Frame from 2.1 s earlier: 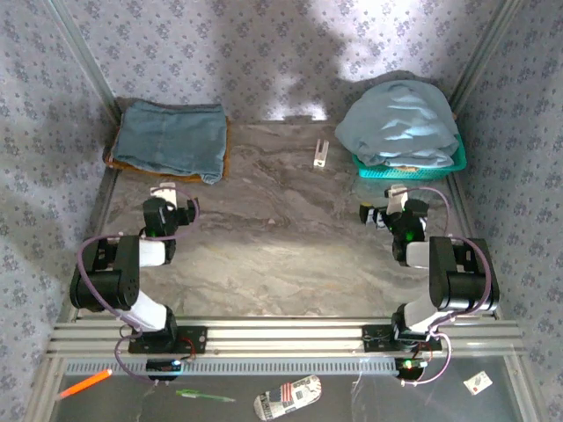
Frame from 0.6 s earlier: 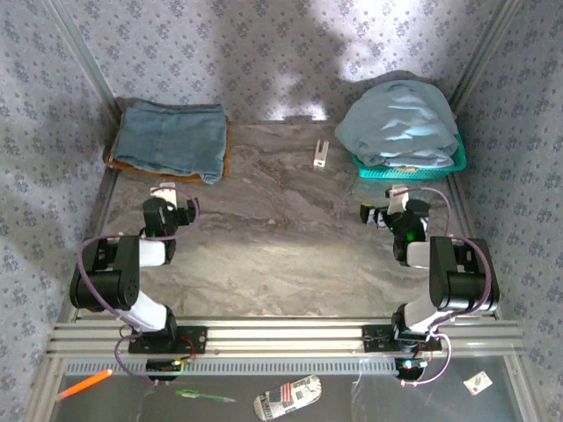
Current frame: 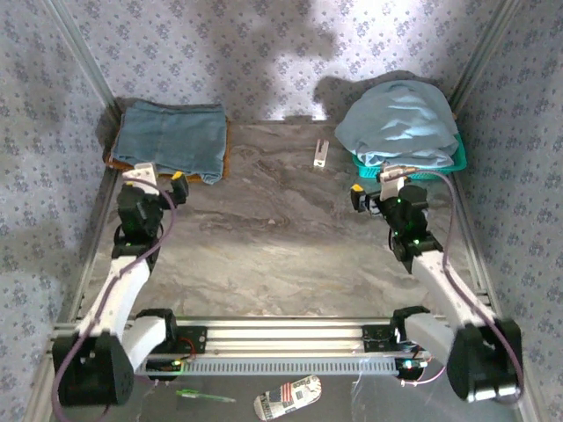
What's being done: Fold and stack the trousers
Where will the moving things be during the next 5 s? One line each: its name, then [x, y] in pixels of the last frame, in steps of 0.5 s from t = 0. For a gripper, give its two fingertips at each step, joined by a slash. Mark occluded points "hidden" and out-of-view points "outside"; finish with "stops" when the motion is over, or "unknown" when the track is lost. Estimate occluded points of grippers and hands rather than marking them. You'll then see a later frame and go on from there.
light blue trousers: [398, 126] [398, 126] [398, 126] [398, 126] [403, 123] [380, 146] [354, 173] [327, 201] [300, 229] [292, 236] [289, 235]
robot's left gripper: [144, 178]/[177, 174] [132, 222]/[153, 202] [173, 236]/[191, 216] [181, 238]/[200, 219] [182, 231]/[200, 212] [190, 226]/[208, 212] [180, 227]/[202, 212] [194, 226]/[218, 216] [310, 223]/[335, 239] [356, 224]/[372, 239] [351, 224]/[351, 224]
robot's right gripper: [358, 185]/[390, 178] [408, 189]/[436, 211] [371, 151]/[398, 162] [347, 151]/[375, 152] [376, 139]/[377, 139] [399, 83]/[401, 83] [294, 153]/[310, 146] [330, 194]/[353, 195] [391, 226]/[407, 242] [407, 233]/[416, 249] [407, 231]/[415, 248]

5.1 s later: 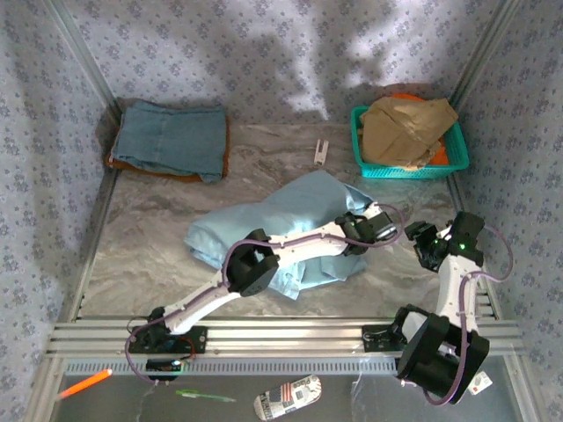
light blue trousers: [289, 235] [290, 234] [289, 234] [288, 235] [288, 235] [287, 235] [288, 235] [286, 232] [272, 227] [252, 221] [238, 223]
robot's left gripper: [348, 223]/[348, 223] [347, 194]/[347, 194] [288, 169]/[289, 169] [345, 217]/[358, 230] [339, 211]/[353, 224] [344, 219]/[345, 220] [346, 209]/[347, 210] [329, 202]/[330, 203] [178, 168]/[179, 168] [156, 160]/[157, 160] [104, 187]/[125, 165]
robot's right gripper: [407, 231]/[415, 248] [404, 230]/[412, 246] [391, 228]/[402, 244] [403, 231]/[412, 249] [404, 229]/[413, 248] [405, 228]/[414, 246] [405, 227]/[414, 246] [401, 227]/[410, 244] [375, 226]/[388, 241] [367, 220]/[381, 234] [355, 223]/[371, 235]

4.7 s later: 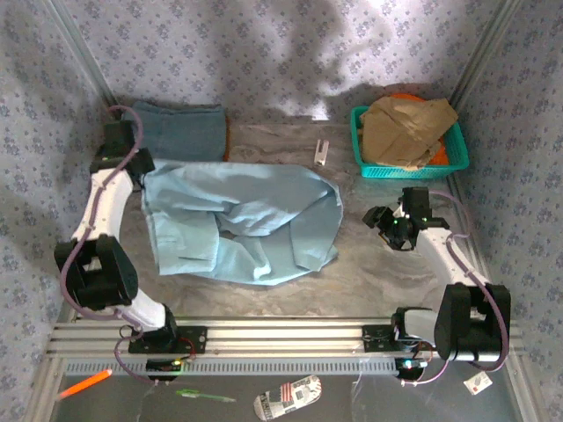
light blue trousers: [240, 221] [237, 225] [236, 226] [236, 226] [236, 226] [250, 222] [257, 226] [257, 226] [259, 224] [273, 222] [281, 223]
robot's left gripper: [128, 165]/[144, 160] [137, 207]/[161, 184] [186, 263]/[214, 249] [192, 269]/[209, 260] [195, 261]/[195, 261] [160, 240]/[160, 240] [138, 239]/[138, 239] [144, 239]/[144, 239] [145, 238]/[145, 238] [144, 233]/[144, 233] [149, 237]/[149, 237]
robot's right gripper: [365, 220]/[379, 234] [337, 232]/[354, 241] [314, 264]/[328, 267] [312, 264]/[317, 265] [325, 254]/[325, 254] [390, 186]/[390, 187] [383, 177]/[402, 187] [328, 258]/[348, 261] [343, 232]/[344, 232] [433, 181]/[433, 181] [450, 176]/[451, 176]

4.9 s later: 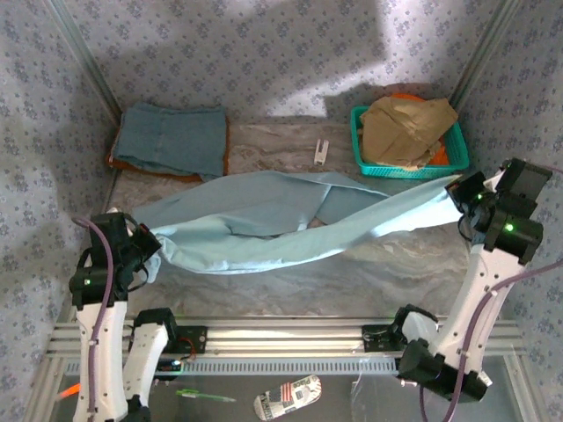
light blue trousers: [281, 222] [281, 227] [277, 239] [273, 246] [269, 245] [266, 244] [266, 244] [268, 242] [271, 239] [272, 242] [272, 244]
robot's left gripper: [148, 238]/[148, 238] [152, 228]/[152, 228] [153, 249]/[175, 229] [193, 251]/[210, 233] [172, 246]/[183, 224] [167, 229]/[183, 207] [248, 215]/[274, 215] [279, 221]/[283, 222] [272, 209]/[272, 209] [282, 218]/[286, 219] [247, 201]/[274, 201]
robot's right gripper: [454, 184]/[455, 184] [454, 158]/[454, 158] [445, 207]/[450, 226] [370, 239]/[370, 239] [391, 259]/[391, 259] [399, 219]/[410, 233] [391, 221]/[402, 234] [395, 227]/[395, 228] [416, 183]/[417, 183] [430, 180]/[431, 181] [404, 178]/[420, 190]

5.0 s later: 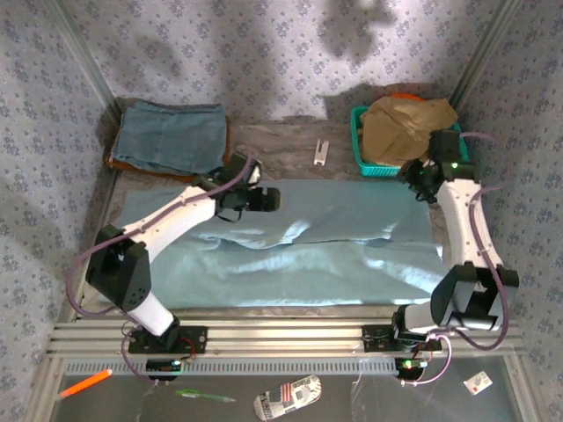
light blue trousers: [272, 244] [272, 243] [273, 242] [273, 242] [273, 240] [274, 236] [275, 232] [275, 230] [275, 230] [275, 230] [276, 225]
robot's left gripper: [248, 201]/[275, 202] [224, 219]/[244, 212] [223, 206]/[244, 199] [187, 219]/[215, 206] [180, 267]/[206, 251] [184, 240]/[207, 223] [182, 261]/[201, 246] [195, 292]/[218, 276] [194, 292]/[211, 277] [199, 279]/[200, 279] [199, 252]/[199, 252]
robot's right gripper: [405, 178]/[421, 190] [375, 227]/[375, 227] [376, 211]/[376, 211] [348, 214]/[357, 217] [324, 247]/[332, 248] [328, 220]/[336, 221] [352, 244]/[370, 250] [367, 275]/[384, 291] [368, 274]/[381, 288] [377, 279]/[379, 281] [383, 254]/[383, 255]

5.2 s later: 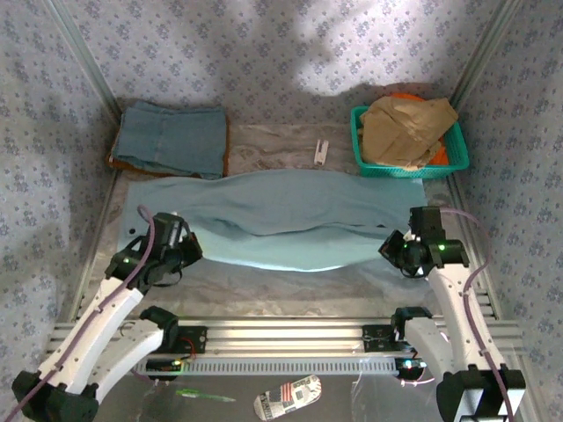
light blue trousers: [276, 222] [276, 230] [275, 239] [274, 241] [274, 241] [273, 242] [271, 243] stops
robot's left gripper: [197, 248]/[197, 248] [188, 264]/[192, 262] [183, 254]/[203, 243] [181, 252]/[195, 238] [177, 248]/[191, 231] [158, 231]/[177, 210] [166, 219]/[178, 200] [151, 227]/[160, 204] [129, 241]/[143, 210] [111, 307]/[111, 273] [118, 307]/[118, 285]
robot's right gripper: [385, 252]/[385, 252] [386, 255]/[387, 256] [382, 241]/[389, 247] [388, 222]/[389, 222] [405, 224]/[405, 225] [371, 206]/[376, 210] [344, 220]/[349, 223] [339, 211]/[345, 214] [348, 230]/[355, 234] [351, 241]/[358, 244] [352, 250]/[360, 253]

